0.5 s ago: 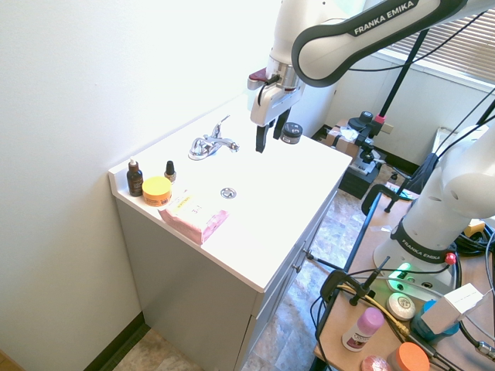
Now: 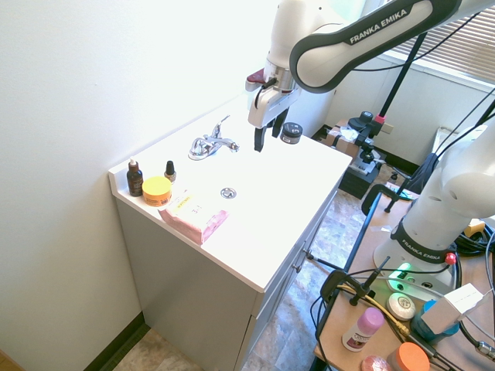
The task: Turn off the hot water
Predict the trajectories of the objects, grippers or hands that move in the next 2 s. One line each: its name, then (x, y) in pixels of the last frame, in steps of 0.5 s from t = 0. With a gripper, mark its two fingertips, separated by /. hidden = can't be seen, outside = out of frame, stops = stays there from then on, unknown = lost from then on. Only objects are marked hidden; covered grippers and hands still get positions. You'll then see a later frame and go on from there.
Franka gripper with black fingers: (258, 151)/(275, 137) (236, 138)/(255, 122) (220, 141)/(239, 123) (211, 143)/(230, 126) (196, 148)/(216, 131)

